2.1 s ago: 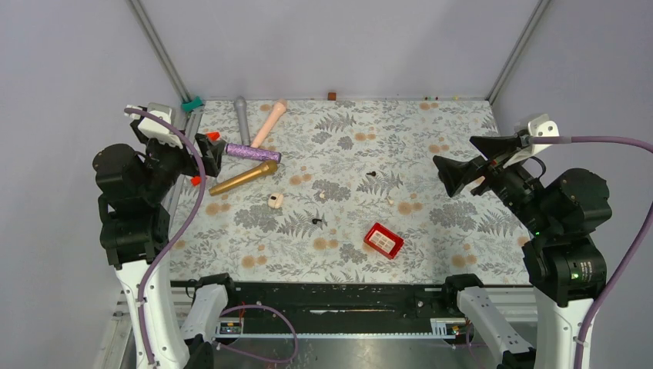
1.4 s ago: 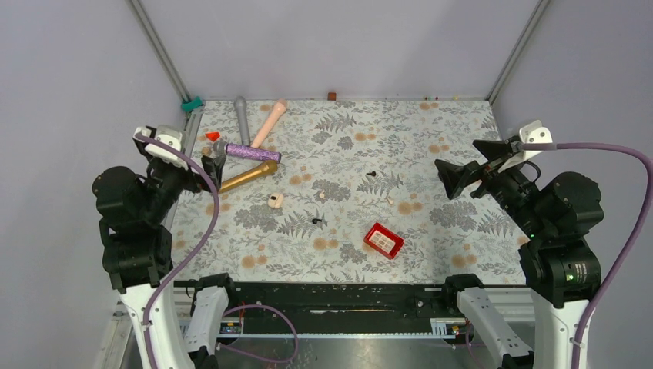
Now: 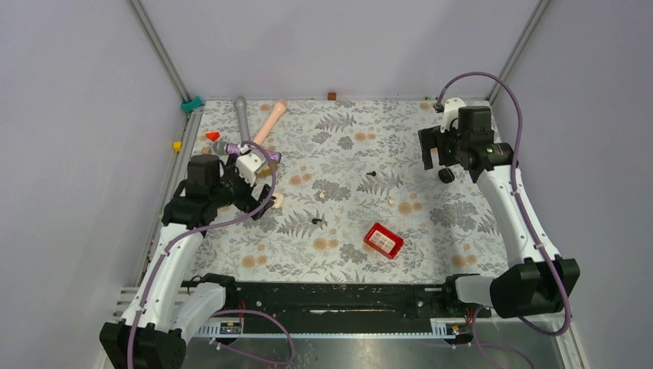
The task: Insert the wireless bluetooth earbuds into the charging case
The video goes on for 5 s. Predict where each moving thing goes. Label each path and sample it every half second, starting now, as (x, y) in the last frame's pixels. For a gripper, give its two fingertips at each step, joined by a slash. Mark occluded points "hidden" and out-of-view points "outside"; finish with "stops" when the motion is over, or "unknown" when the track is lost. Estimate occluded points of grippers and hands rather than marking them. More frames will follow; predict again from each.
robot's right gripper: (424, 158)/(454, 150) (430, 163)/(459, 157) (436, 165)/(464, 162) (437, 164)/(462, 163) (441, 171)/(460, 170) (439, 176)/(459, 174) (438, 180)/(452, 178) (437, 175)/(453, 172) (436, 176)/(453, 172) (432, 177)/(446, 173) (422, 179)/(438, 176)

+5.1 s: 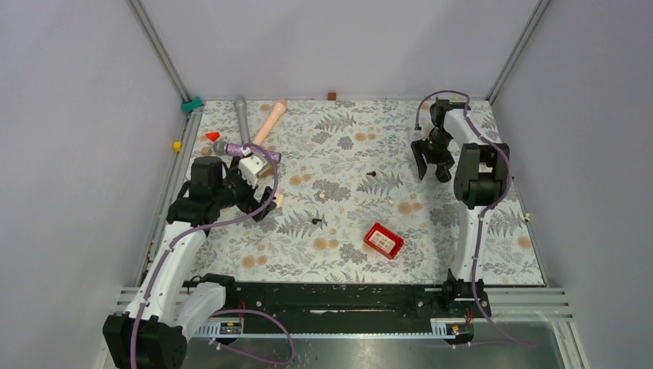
black earbud charging case: (443, 175) (444, 174) (443, 174) (438, 173) (429, 169) (426, 168) (420, 168) (415, 174) (375, 181) (350, 187) (351, 191)
robot's right gripper: (421, 179)/(438, 177) (432, 164)/(452, 168) (428, 162)/(451, 171) (427, 166)/(450, 176) (410, 171)/(434, 177) (418, 170)/(444, 171) (409, 170)/(427, 168) (413, 178)/(428, 174) (369, 181)/(382, 171) (345, 194)/(355, 182) (345, 198)/(356, 184)

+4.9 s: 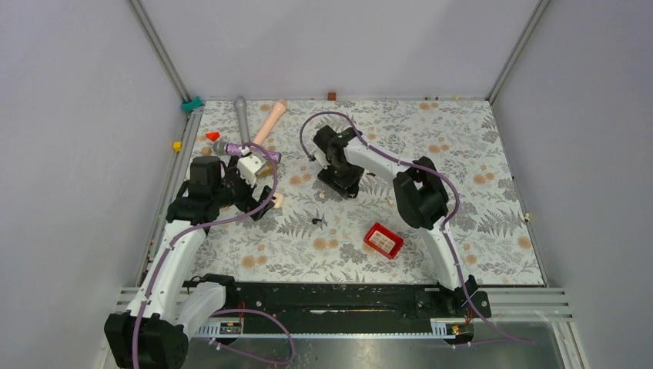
robot's right gripper: (346, 197)/(356, 184) (348, 199)/(362, 178) (349, 164)/(373, 145) (342, 180)/(364, 175) (345, 188)/(362, 186) (347, 189)/(359, 188) (343, 191)/(362, 190) (352, 191)/(365, 193) (349, 192)/(361, 193) (346, 190)/(353, 191) (345, 189)/(351, 190)

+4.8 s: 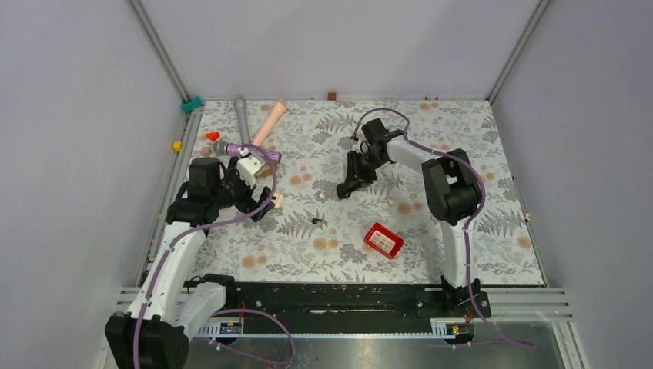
black earbud charging case: (344, 191) (344, 190) (346, 191) (347, 192) (347, 192) (344, 190) (342, 189) (343, 164) (344, 186) (338, 190) (335, 191)
robot's left gripper: (254, 183)/(274, 204) (272, 174)/(290, 188) (285, 168)/(302, 178) (285, 166)/(302, 177) (280, 163)/(298, 177) (279, 162)/(297, 177) (280, 163)/(297, 177) (298, 164)/(308, 183) (330, 183)/(328, 210) (335, 188)/(333, 209) (337, 198)/(336, 207)
robot's right gripper: (344, 189)/(350, 190) (346, 187)/(351, 187) (349, 188)/(353, 188) (346, 190)/(358, 189) (344, 189)/(359, 189) (339, 194)/(351, 193) (339, 195)/(346, 194) (343, 172)/(349, 167) (346, 196)/(349, 190) (340, 200)/(342, 194) (336, 201)/(337, 195)

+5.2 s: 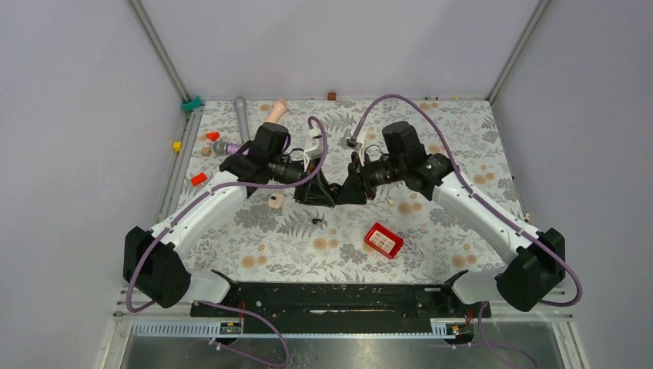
robot's left gripper: (336, 199)/(336, 204) (336, 202)/(336, 207) (337, 205)/(336, 210) (339, 208)/(338, 214) (339, 209)/(338, 214) (340, 200)/(338, 219) (340, 202)/(340, 212) (339, 201)/(339, 211) (337, 198)/(337, 209) (337, 198)/(337, 211) (339, 207)/(339, 216)

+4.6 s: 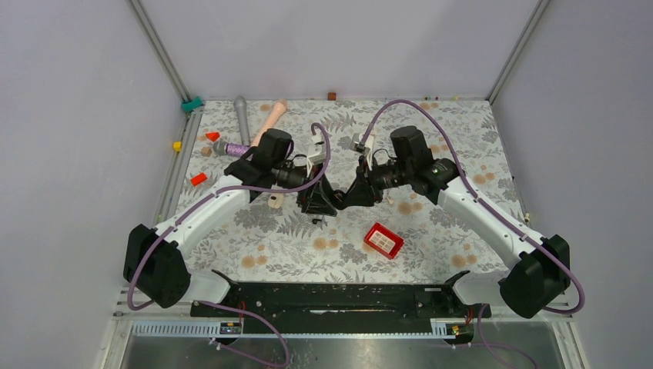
black earbud charging case: (338, 198) (339, 199) (340, 203) (339, 205) (339, 207) (338, 209) (339, 208) (332, 205) (321, 212) (310, 219) (295, 203)
robot's left gripper: (338, 200)/(338, 213) (339, 207)/(339, 216) (340, 208)/(339, 218) (340, 211)/(340, 220) (340, 213)/(340, 219) (339, 214)/(338, 219) (336, 216)/(336, 221) (329, 211)/(329, 217) (311, 209)/(312, 215) (304, 223)/(303, 229) (297, 217)/(296, 223)
robot's right gripper: (343, 202)/(344, 198) (344, 203)/(345, 198) (345, 207)/(345, 202) (344, 210)/(345, 205) (343, 211)/(344, 206) (343, 215)/(344, 203) (347, 200)/(353, 182) (358, 183)/(372, 162) (359, 173)/(377, 158) (367, 183)/(378, 163) (364, 179)/(371, 163)

